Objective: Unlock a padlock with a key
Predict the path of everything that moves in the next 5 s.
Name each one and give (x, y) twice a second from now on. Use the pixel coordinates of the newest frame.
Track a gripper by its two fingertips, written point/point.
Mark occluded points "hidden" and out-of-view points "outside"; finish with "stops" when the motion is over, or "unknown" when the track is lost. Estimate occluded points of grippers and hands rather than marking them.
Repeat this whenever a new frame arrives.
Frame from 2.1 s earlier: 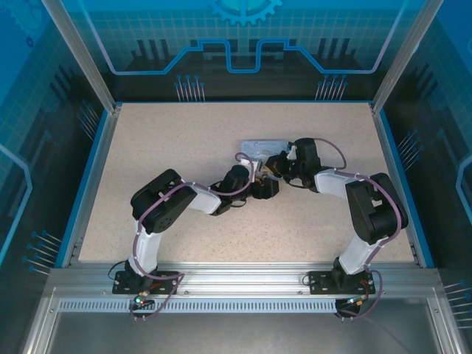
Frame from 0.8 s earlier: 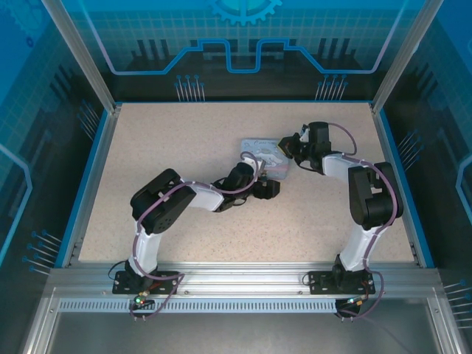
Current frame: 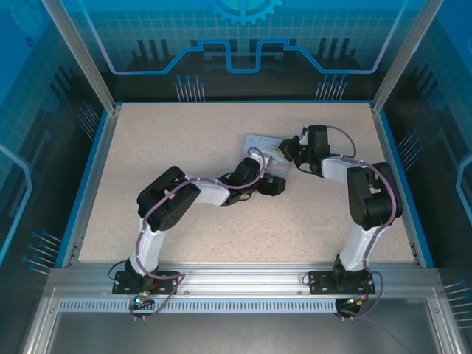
light blue and pink tin box: (266, 156) (268, 155) (268, 156) (268, 156) (268, 156) (268, 156) (264, 160) (255, 165) (248, 170) stops
small teal padlock: (264, 176) (265, 174) hidden hidden hidden hidden hidden hidden hidden (249, 169) (251, 169)
small metal key: (275, 150) (275, 150) (275, 150) (275, 150) (275, 150) (275, 150) (276, 137) (268, 161) (264, 190) (262, 189) (261, 183)
robot's left gripper: (264, 173)/(283, 179) (268, 172)/(286, 175) (267, 175)/(278, 174) (265, 175)/(273, 174) (265, 175)/(270, 175) (267, 175)/(268, 174) (255, 177)/(257, 177) (242, 179)/(244, 178) (244, 178)/(245, 177) (247, 168)/(248, 167) (249, 169)/(250, 168)
robot's right gripper: (281, 146)/(281, 146) (281, 146)/(281, 146) (281, 146)/(281, 146) (281, 146)/(281, 146) (281, 146)/(281, 146) (281, 146)/(281, 146) (282, 137)/(282, 137) (272, 167)/(272, 167) (273, 191)/(273, 191) (267, 186)/(267, 186) (268, 179)/(268, 179)

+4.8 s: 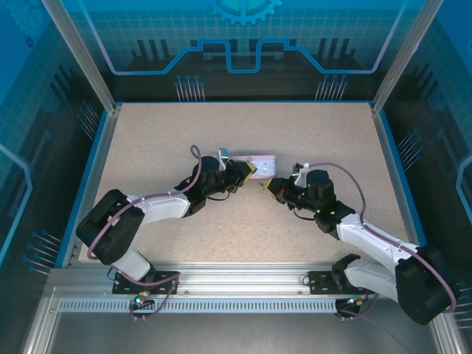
small teal padlock: (252, 167) (249, 172) (251, 181) (253, 179) stops
robot's left gripper: (251, 166)/(251, 165) (248, 172)/(249, 171) (251, 181)/(251, 180) (253, 178)/(254, 177) stops
robot's right gripper: (268, 181)/(268, 181) (268, 179)/(268, 179) (272, 190)/(272, 190) (271, 188)/(271, 188) (273, 185)/(273, 185) (268, 185)/(268, 185) stops

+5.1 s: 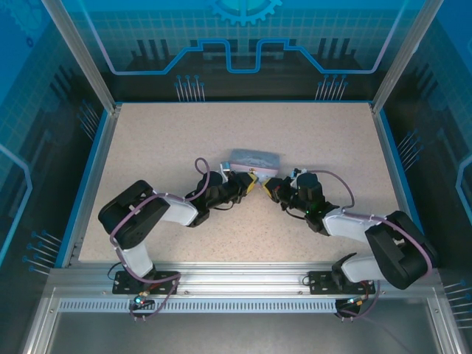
light blue and pink tin box: (254, 168) (253, 165) (253, 164) (252, 164) (251, 163) (247, 161) (241, 159) (239, 159) (238, 159) (239, 159) (250, 167)
small teal padlock: (254, 177) (252, 174) (251, 173) (250, 174) (250, 174) (247, 174) (242, 175) (241, 174) (240, 174) (240, 176) (248, 182)
small metal key: (260, 183) (258, 180) (258, 178) (258, 177) (256, 176) (253, 177) (249, 178) (248, 177) (247, 177) (245, 177) (254, 186)
robot's left gripper: (254, 177)/(254, 175) (252, 173)/(252, 172) (251, 173)/(251, 172) (251, 175)/(252, 173) (251, 174)/(251, 173) (249, 176)/(250, 174) (244, 178)/(245, 176) (244, 177)/(244, 176) (242, 178)/(243, 177) (243, 178)/(244, 177) (253, 182)/(254, 181)
robot's right gripper: (266, 181)/(266, 181) (264, 177)/(264, 177) (263, 175)/(263, 175) (264, 174)/(264, 174) (261, 174)/(261, 174) (259, 175)/(259, 175) (252, 176)/(252, 176) (252, 175)/(252, 175) (250, 176)/(250, 176) (249, 174)/(251, 182) (253, 169)/(261, 185)

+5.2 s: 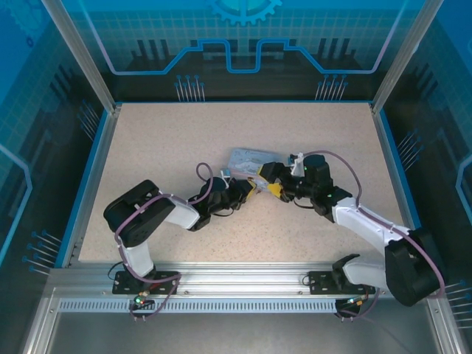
light blue and pink tin box: (254, 170) (254, 169) (254, 169) (255, 169) (255, 169) (255, 168) (254, 168) (252, 168) (251, 167) (245, 160) (240, 153)
small metal key: (257, 190) (257, 189) (257, 187) hidden hidden hidden hidden hidden (251, 191) (251, 186) (251, 181)
robot's left gripper: (252, 184)/(253, 183) (251, 186)/(252, 185) (253, 182)/(254, 181) (254, 182)/(255, 181) (254, 182)/(255, 180) (254, 181)/(254, 180) (253, 180)/(254, 179) (253, 181)/(254, 179) (249, 188)/(250, 187) (245, 198)/(253, 191) (239, 197)/(253, 186)
robot's right gripper: (260, 169)/(269, 184) (267, 179)/(279, 179) (260, 188)/(268, 184) (260, 190)/(267, 185) (260, 189)/(266, 184) (260, 186)/(264, 183) (260, 185)/(263, 183) (258, 186)/(271, 183) (255, 191)/(267, 192) (250, 168)/(263, 171) (253, 164)/(266, 168)

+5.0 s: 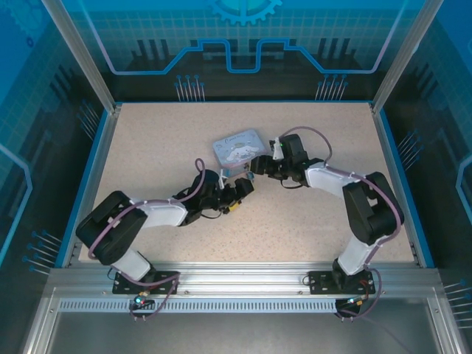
robot's left gripper: (239, 197)/(253, 186) (223, 178)/(240, 170) (204, 162)/(226, 155) (194, 156)/(218, 148) (193, 155)/(216, 145) (197, 156)/(218, 145) (199, 154)/(218, 141) (200, 154)/(219, 141) (201, 153)/(219, 139) (200, 153)/(218, 139) (194, 157)/(213, 144)
robot's right gripper: (253, 164)/(266, 168) (266, 172)/(279, 175) (269, 177)/(291, 181) (263, 179)/(278, 182) (255, 172)/(267, 173) (252, 175)/(262, 175) (249, 176)/(259, 175) (249, 176)/(257, 176) (251, 177)/(255, 177) (253, 177)/(254, 177) (255, 180)/(256, 180)

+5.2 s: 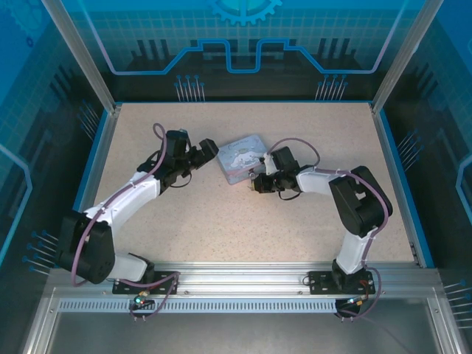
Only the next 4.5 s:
light blue and pink tin box: (243, 159) (246, 163) (248, 166) (249, 167) (251, 167) (253, 167) (253, 164) stops
small teal padlock: (254, 181) (257, 184) (258, 185) (259, 186) (261, 185) (263, 184) (265, 179) (269, 174) (279, 172) (286, 178)
small metal key: (251, 187) (254, 191) (255, 192) (255, 192) (256, 193) (257, 193) (259, 189) (263, 184) (275, 180) (282, 187)
robot's left gripper: (191, 160)/(211, 147) (201, 162)/(225, 155) (198, 165)/(224, 163) (200, 168)/(226, 168) (203, 168)/(229, 169) (206, 169)/(231, 169) (209, 169)/(234, 168) (211, 169)/(236, 168) (211, 169)/(236, 168) (213, 164)/(238, 165)
robot's right gripper: (257, 184)/(258, 184) (260, 188)/(260, 188) (260, 190)/(261, 190) (261, 191)/(261, 191) (262, 191)/(262, 191) (263, 189)/(263, 189) (265, 183)/(265, 183) (270, 175)/(270, 175) (280, 172)/(280, 172) (287, 183)/(287, 183)

